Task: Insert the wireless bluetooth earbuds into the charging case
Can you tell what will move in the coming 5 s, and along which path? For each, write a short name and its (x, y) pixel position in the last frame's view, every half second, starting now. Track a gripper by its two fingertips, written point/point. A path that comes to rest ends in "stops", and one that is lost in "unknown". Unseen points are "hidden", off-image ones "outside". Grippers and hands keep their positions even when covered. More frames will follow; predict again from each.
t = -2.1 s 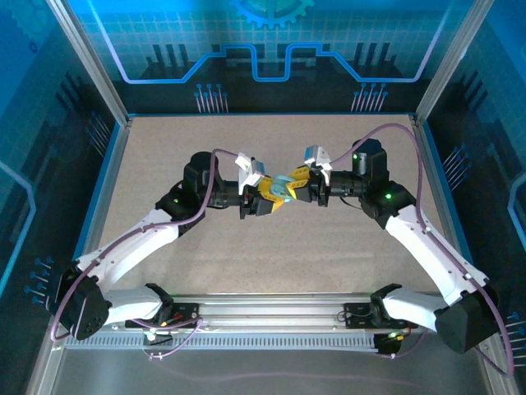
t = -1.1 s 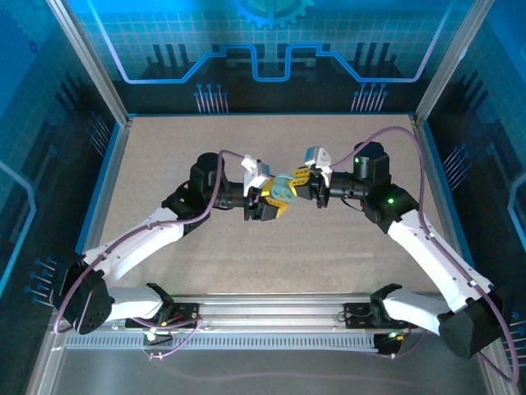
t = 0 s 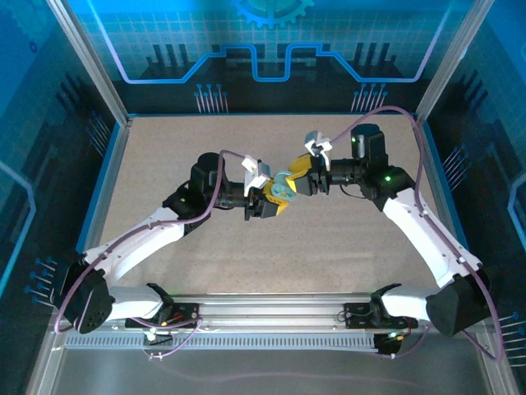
teal earbud charging case: (283, 186) (280, 180) (275, 173) (271, 170) stops
teal earbud: hidden hidden (301, 177) hidden (301, 177) (301, 182) (301, 187) (295, 188) (293, 188) (292, 190) (296, 194)
robot's left gripper: (286, 193)/(288, 203) (284, 187)/(287, 196) (278, 179)/(283, 187) (274, 174)/(279, 183) stops
robot's right gripper: (287, 179)/(290, 169) (296, 169)/(304, 154) (319, 167)/(330, 171) (293, 182)/(303, 184) (292, 168)/(302, 168) (292, 176)/(299, 176) (294, 186)/(301, 185) (292, 189)/(299, 189) (290, 183)/(298, 183) (288, 187)/(296, 187) (291, 189)/(296, 188)

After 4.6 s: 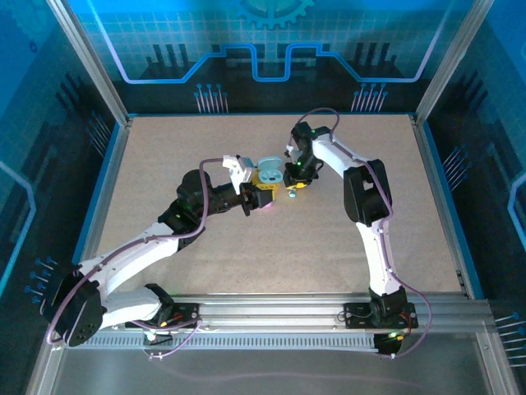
teal earbud: (292, 191) (298, 194) (306, 203) (314, 224) stops
robot's right gripper: (288, 188)/(295, 187) (291, 189)/(296, 188) (304, 202)/(309, 201) (309, 224)/(316, 224) stops

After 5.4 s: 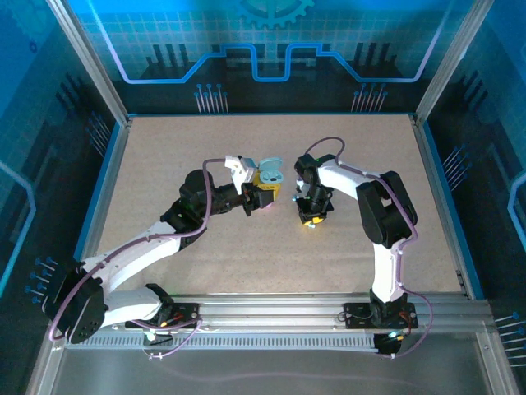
teal earbud charging case: (271, 171) (271, 171) (265, 168) (262, 167) (269, 173) (276, 177) (280, 178) (282, 176) stops
teal earbud: (311, 225) (311, 225) (296, 203) (288, 188) (289, 184) (289, 181) (288, 179) (286, 178) (284, 180) stops
robot's left gripper: (274, 176)/(279, 185) (274, 176)/(279, 185) (271, 173)/(277, 182) (263, 171)/(270, 180) (270, 179)/(276, 187) (278, 181)/(283, 190) (283, 182)/(289, 191) (285, 180)/(291, 189) stops
robot's right gripper: (307, 224)/(313, 223) (308, 223)/(312, 223) (291, 195)/(294, 196) (286, 182)/(286, 184) (287, 178)/(288, 180) (288, 175)/(289, 177) (286, 174)/(286, 176) (285, 173)/(286, 175) (283, 173)/(284, 175) stops

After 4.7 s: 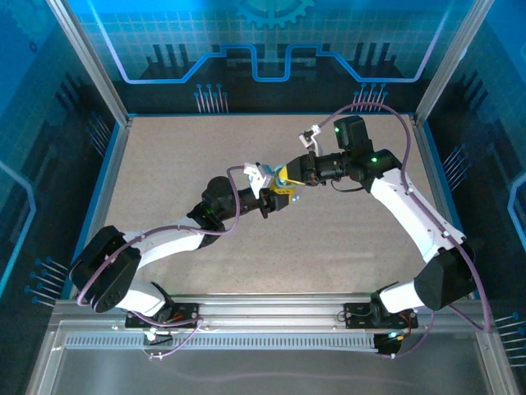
teal earbud charging case: (284, 177) (284, 176) (284, 176) (285, 176) (285, 175) (283, 174) (283, 174) (281, 174) (277, 174) (272, 173) (269, 173)
teal earbud: (283, 182) (281, 181) (281, 182) (281, 182) (280, 180) (279, 179) (279, 179) (277, 179) (273, 179) (269, 179) (265, 179)
robot's left gripper: (289, 180)/(294, 189) (289, 179)/(294, 188) (289, 179)/(295, 188) (289, 179)/(295, 187) (289, 177)/(294, 186) (287, 175)/(293, 185) (287, 176)/(293, 185) (287, 176)/(293, 185) (284, 177)/(291, 186) (276, 174)/(283, 183) (272, 174)/(279, 184)
robot's right gripper: (281, 176)/(283, 177) (279, 174)/(282, 176) (278, 175)/(282, 176) (279, 175)/(285, 176) (284, 171)/(293, 172) (290, 168)/(294, 169) (280, 173)/(283, 174) (278, 175)/(284, 174) (304, 161)/(311, 160) (305, 178)/(313, 181) (284, 187)/(292, 187)

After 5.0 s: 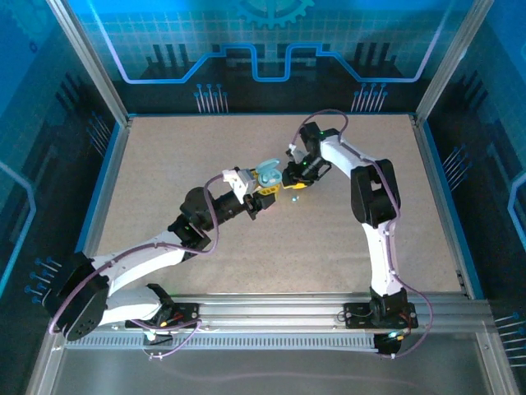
teal earbud charging case: (269, 173) (269, 174) (271, 176) (272, 176) (272, 176) (272, 176) (272, 176) (272, 176) (270, 174) (260, 166) (260, 169)
teal earbud: (265, 179) (266, 180) (268, 182) (269, 182) (269, 182) (269, 182) (268, 182) (268, 182) (266, 180) (257, 173) (257, 175)
teal earbud: (295, 198) (296, 200) (298, 209) (299, 215) (299, 216) (300, 216) (300, 217) (301, 219) (300, 214) (294, 189) (291, 177)
robot's left gripper: (272, 174)/(279, 184) (272, 175)/(279, 185) (273, 178)/(280, 187) (274, 178)/(281, 187) (274, 178)/(281, 187) (274, 178)/(281, 187) (274, 178)/(281, 187) (274, 177)/(281, 187) (274, 177)/(281, 187) (264, 169)/(272, 178) (262, 170)/(270, 179)
robot's right gripper: (284, 187)/(293, 187) (286, 198)/(294, 197) (291, 206)/(299, 206) (294, 208)/(302, 208) (290, 208)/(299, 206) (293, 214)/(301, 212) (295, 218)/(301, 216) (296, 219)/(302, 217) (298, 219)/(303, 217) (294, 184)/(296, 186) (291, 172)/(291, 174)

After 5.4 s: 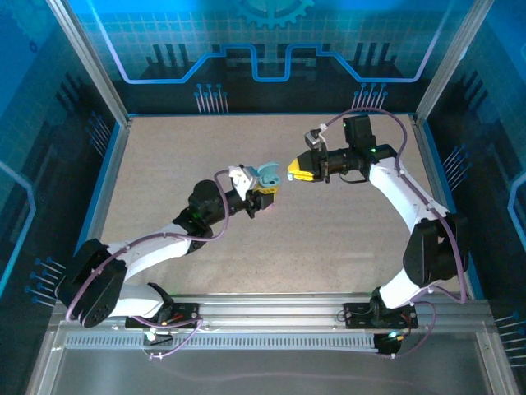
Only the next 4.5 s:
teal earbud charging case: (268, 174) (277, 175) (278, 176) (280, 176) (281, 177) (281, 175) (280, 174) (280, 174) (280, 175) (288, 183)
teal earbud: (265, 180) (274, 180) (275, 181) (276, 181) (277, 182) (277, 180) (276, 179) (276, 179) (276, 180) (284, 187)
robot's left gripper: (270, 178)/(277, 187) (280, 178)/(286, 187) (283, 180)/(289, 189) (284, 180)/(289, 189) (284, 180)/(289, 189) (284, 177)/(289, 186) (284, 177)/(289, 186) (285, 178)/(290, 187) (285, 178)/(290, 188) (293, 186)/(296, 196)
robot's right gripper: (289, 170)/(290, 173) (287, 170)/(288, 172) (287, 173)/(288, 175) (286, 173)/(289, 176) (286, 172)/(290, 176) (288, 169)/(295, 172) (295, 172)/(297, 172) (289, 174)/(291, 175) (293, 170)/(298, 171) (296, 156)/(305, 159)

